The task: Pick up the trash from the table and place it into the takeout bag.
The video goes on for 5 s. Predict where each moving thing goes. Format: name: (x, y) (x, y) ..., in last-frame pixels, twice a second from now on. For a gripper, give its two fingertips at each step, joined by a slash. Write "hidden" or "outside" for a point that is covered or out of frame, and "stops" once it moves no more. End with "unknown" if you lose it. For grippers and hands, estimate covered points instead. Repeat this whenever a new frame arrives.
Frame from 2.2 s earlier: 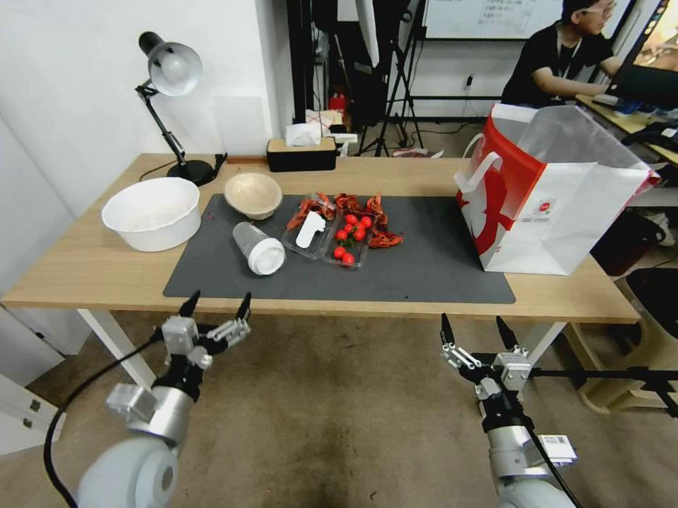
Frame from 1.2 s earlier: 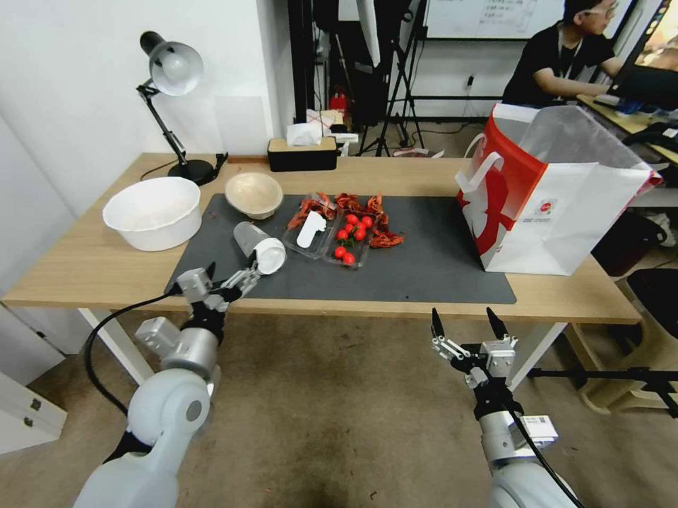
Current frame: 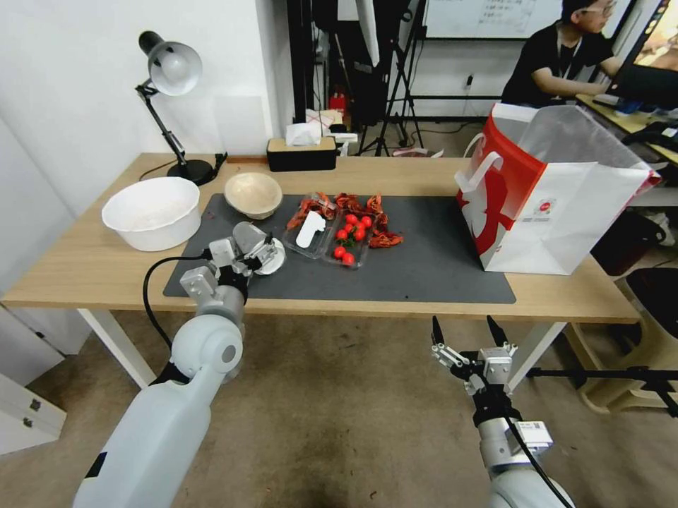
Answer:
clear plastic cup with white lid: (257, 248) (257, 248) (255, 246) (248, 244) (242, 244) (234, 227) (245, 179) (306, 123) (411, 103) (483, 116) (517, 112)
robot's left gripper: (233, 248)/(271, 234) (237, 247)/(276, 234) (241, 257)/(280, 243) (236, 259)/(276, 246) (232, 256)/(262, 246) (227, 241)/(260, 236) (233, 189)/(267, 190) (287, 137)/(320, 145) (319, 130)/(351, 142) (437, 117)/(460, 148) (491, 116)/(509, 151)
robot's right gripper: (488, 313)/(435, 314) (491, 315)/(438, 315) (492, 316)/(439, 316) (492, 316)/(439, 317) (490, 320)/(438, 320) (488, 319)/(436, 320) (488, 317)/(435, 318) (490, 320)/(436, 321) (490, 320)/(437, 320) (496, 326)/(442, 325) (498, 330)/(444, 328)

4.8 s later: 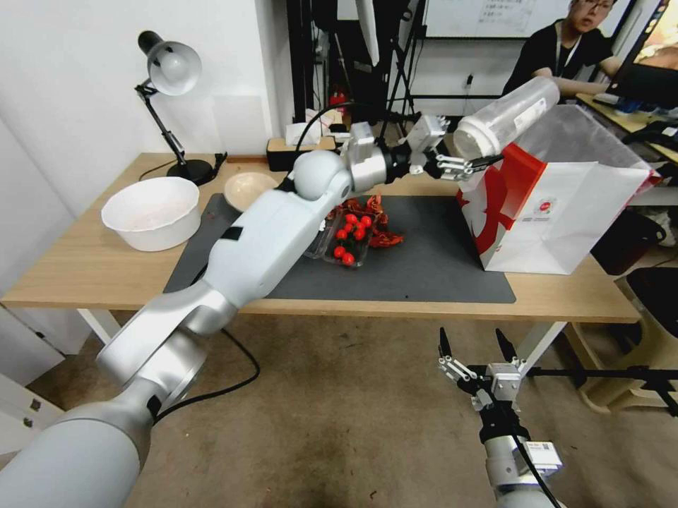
clear plastic cup with white lid: (506, 119) (533, 103) (549, 105) (563, 107) hidden hidden hidden hidden hidden hidden hidden
robot's left gripper: (475, 125)/(494, 159) (510, 102)/(528, 137) (531, 95)/(544, 135) (543, 94)/(547, 142) (531, 88)/(541, 146) (484, 100)/(513, 142) (431, 125)/(465, 152) (393, 156)/(417, 184) (313, 161)/(346, 181) (252, 180)/(295, 185) (231, 207)/(277, 209)
robot's right gripper: (497, 328)/(443, 327) (498, 332)/(444, 330) (497, 336)/(443, 333) (498, 337)/(444, 334) (496, 337)/(443, 334) (495, 335)/(441, 333) (491, 336)/(438, 334) (488, 337)/(436, 336) (484, 338)/(432, 337) stops

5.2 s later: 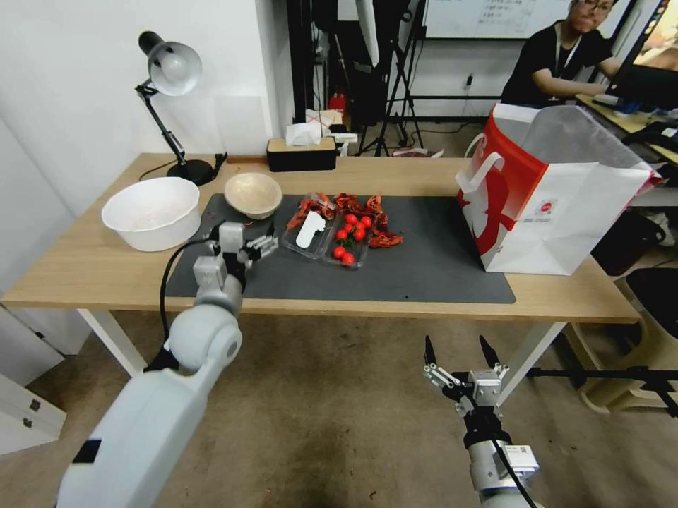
beige paper bowl: (253, 196) (253, 196) (253, 196) (253, 196) (253, 196) (253, 196) (253, 196) (253, 196) (267, 188) (302, 170) (337, 151)
robot's left gripper: (227, 220)/(272, 222) (219, 257)/(266, 256) (210, 272)/(258, 268) (210, 274)/(258, 269) (224, 251)/(263, 237) (243, 225)/(268, 198) (247, 218)/(269, 190) (253, 218)/(272, 195) (253, 213)/(260, 205) (248, 175)/(248, 175) (290, 144)/(290, 144)

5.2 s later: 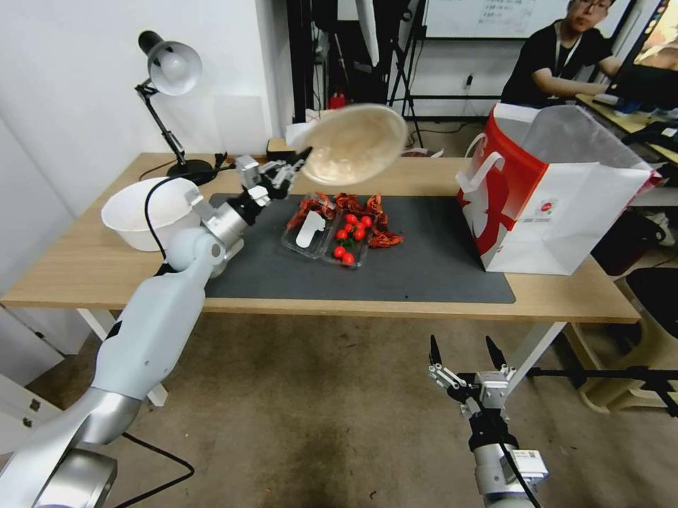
beige paper bowl: (351, 144) (402, 131) (453, 117) (500, 103) (531, 82) (540, 101) (542, 124) hidden hidden hidden hidden
robot's left gripper: (310, 147)/(311, 147) (351, 137)/(351, 137) (422, 117)/(422, 117) (447, 91)/(447, 92) (485, 64)/(485, 64) (505, 85)/(505, 85) (509, 85)/(519, 96) (496, 68)/(526, 104) (459, 76)/(497, 113) (310, 118)/(355, 126) (226, 172)/(272, 171)
robot's right gripper: (487, 336)/(434, 335) (493, 339)/(439, 337) (496, 342)/(441, 339) (496, 344)/(441, 340) (496, 344)/(441, 339) (499, 344)/(444, 339) (500, 344)/(445, 339) (500, 344)/(445, 339) (498, 344)/(443, 339) (497, 341)/(442, 337) (496, 338)/(441, 336)

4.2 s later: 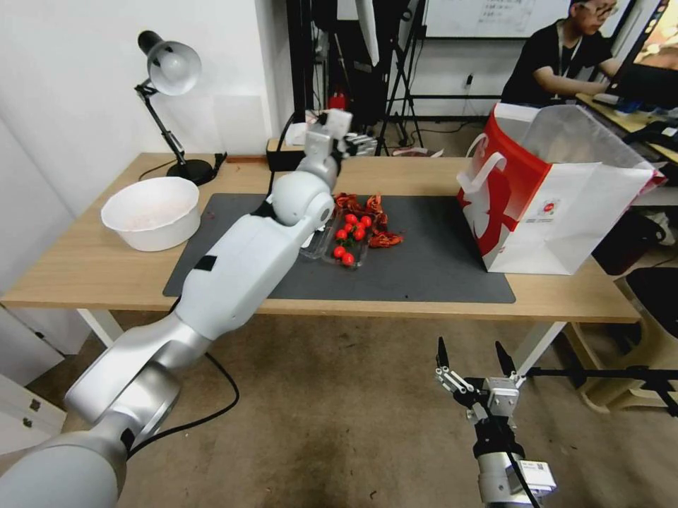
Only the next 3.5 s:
robot's left gripper: (409, 90)/(451, 114) (273, 135)/(318, 137) (218, 191)/(265, 189) (213, 224)/(260, 220) (196, 278)/(246, 272) (187, 321)/(241, 314) (195, 330)/(248, 323) (195, 331)/(248, 323)
robot's right gripper: (498, 343)/(443, 339) (497, 340)/(442, 337) (495, 337)/(440, 335) (495, 335)/(440, 332) (496, 321)/(440, 320) (505, 312)/(450, 310) stops

